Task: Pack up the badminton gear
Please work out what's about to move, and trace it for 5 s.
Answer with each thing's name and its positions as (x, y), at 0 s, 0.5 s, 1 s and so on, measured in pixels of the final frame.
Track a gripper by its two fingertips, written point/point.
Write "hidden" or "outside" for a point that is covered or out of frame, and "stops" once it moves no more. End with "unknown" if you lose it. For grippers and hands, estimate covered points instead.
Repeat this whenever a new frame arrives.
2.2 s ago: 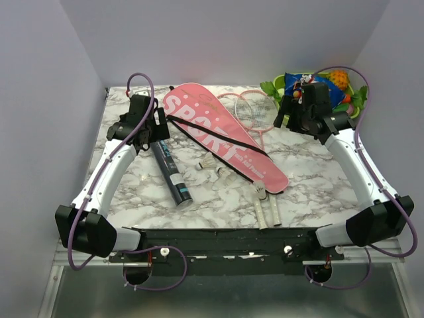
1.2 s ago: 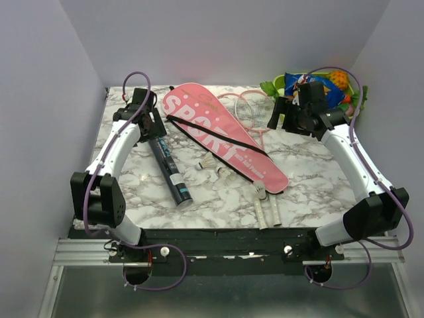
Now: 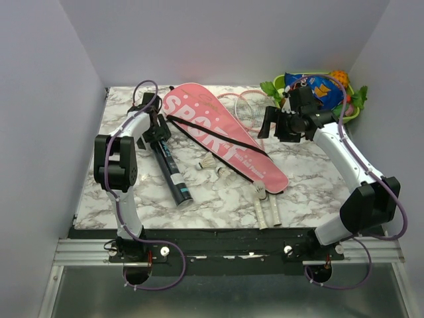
black shuttlecock tube: (170, 172) (169, 173) (169, 173) (175, 175) (184, 184) (191, 192) (193, 199) (191, 201) stops
robot's left gripper: (146, 148)/(164, 141) (151, 152)/(165, 147) (156, 150)/(170, 146) (174, 135)/(190, 137) (199, 155)/(210, 166) (211, 173)/(219, 188) (213, 182)/(219, 199) (209, 180)/(217, 196) stops
robot's right gripper: (260, 136)/(279, 140) (258, 138)/(278, 140) (258, 129)/(278, 132) (260, 127)/(279, 130) (265, 142)/(281, 140) (251, 152)/(259, 148) (238, 163)/(244, 160) (233, 174)/(237, 172) (229, 168)/(234, 166) (228, 172)/(230, 170) (229, 172)/(229, 172)

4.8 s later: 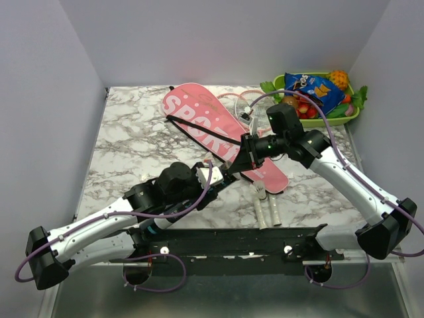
black shuttlecock tube: (189, 201) (189, 201) (189, 201) (189, 201) (187, 201) (186, 200) (185, 199) (181, 196) stops
clear plastic tube lid: (234, 170) (234, 170) (236, 168) (255, 155) (296, 162) (301, 171) (303, 172) (303, 172) hidden hidden hidden
robot's left gripper: (208, 180)/(217, 196) (209, 179)/(218, 196) (210, 178)/(220, 195) (207, 180)/(216, 196) (205, 178)/(215, 193) (202, 176)/(213, 192) (199, 174)/(211, 188) (192, 169)/(206, 181) stops
robot's right gripper: (229, 171)/(229, 171) (230, 172)/(230, 172) (233, 169)/(233, 169) (248, 147)/(248, 147) (296, 159)/(296, 159) (294, 158)/(305, 164) (256, 142)/(269, 148) (225, 143)/(235, 147) (213, 155)/(222, 158) (208, 158)/(215, 161) (207, 161)/(208, 161)

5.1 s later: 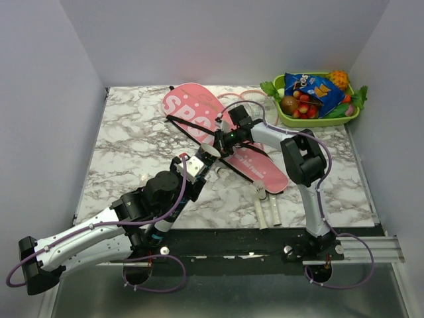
white shuttlecock: hidden hidden (226, 133) (247, 155) (242, 163) (233, 166) hidden hidden hidden hidden hidden
robot's left gripper: (191, 169)/(205, 181) (190, 169)/(205, 181) (200, 176)/(209, 192) (204, 173)/(213, 189) (203, 174)/(213, 190) (205, 175)/(215, 191) (206, 174)/(215, 190) (205, 174)/(215, 190) (199, 173)/(210, 188) (194, 173)/(206, 188) (189, 173)/(202, 187)
robot's right gripper: (207, 161)/(207, 161) (208, 150)/(208, 150) (242, 128)/(242, 128) (258, 157)/(258, 157) (247, 162)/(247, 162) (232, 166)/(232, 166) (218, 176)/(218, 176) (217, 173)/(220, 172) (246, 152)/(253, 151) (255, 175)/(267, 174) (261, 182)/(273, 181)

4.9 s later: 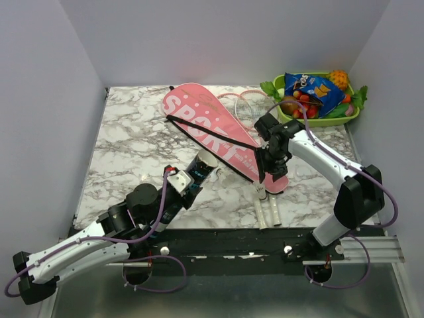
black shuttlecock tube: (178, 199) (178, 199) (181, 199) (184, 199) (188, 201) (193, 199) stops
white shuttlecock: (260, 190) (260, 190) (257, 174) (254, 153) (245, 150) (235, 157) (231, 162) hidden hidden hidden hidden
robot's left gripper: (189, 173)/(202, 187) (190, 173)/(203, 187) (190, 173)/(203, 187) (197, 175)/(209, 190) (206, 180)/(215, 196) (210, 176)/(220, 193) (211, 175)/(222, 191) (212, 177)/(222, 193) (211, 178)/(221, 194) (211, 178)/(221, 194) (206, 175)/(217, 190)
robot's right gripper: (261, 181)/(273, 180) (259, 185)/(269, 184) (268, 187)/(268, 187) (262, 151)/(262, 151) (251, 148)/(251, 148) (240, 154)/(240, 154) (234, 163)/(234, 163) (222, 174)/(222, 174) (220, 174)/(225, 172) (245, 146)/(256, 147) (238, 170)/(250, 178)

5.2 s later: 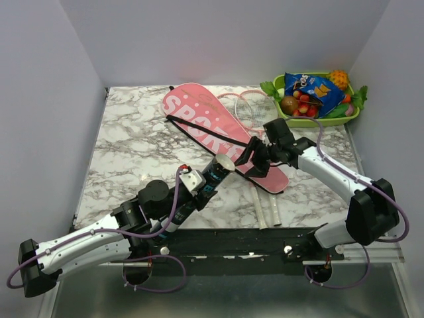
white shuttlecock: (226, 175) (226, 175) (226, 175) (226, 175) hidden (250, 132) (253, 147) (248, 160) (238, 163) (233, 166) hidden
robot's left gripper: (206, 175)/(217, 190) (203, 175)/(214, 190) (202, 176)/(213, 191) (201, 176)/(213, 192) (202, 176)/(214, 192) (207, 176)/(218, 192) (212, 177)/(222, 193) stops
robot's right gripper: (234, 165)/(244, 175) (220, 174)/(230, 183) (217, 170)/(228, 180) (217, 167)/(221, 170) (221, 163)/(221, 163) (246, 137)/(246, 137) (257, 150)/(257, 150) (251, 161)/(251, 161) (238, 166)/(238, 166) (225, 179)/(225, 179) (223, 177)/(227, 177)

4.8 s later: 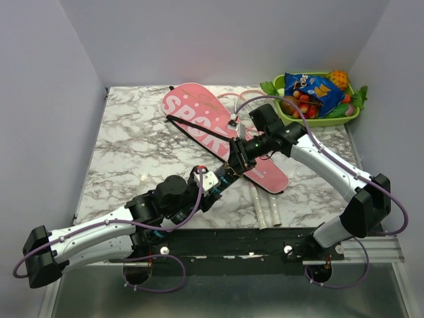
robot's right gripper: (222, 178)/(225, 178) (228, 171)/(233, 170) (241, 161)/(246, 160) (237, 169)/(238, 169) (222, 180)/(222, 180) (225, 175)/(227, 175) (266, 140)/(276, 143) (294, 164)/(305, 170) (297, 163)/(305, 167) (295, 166)/(301, 169) (298, 169)/(298, 169)

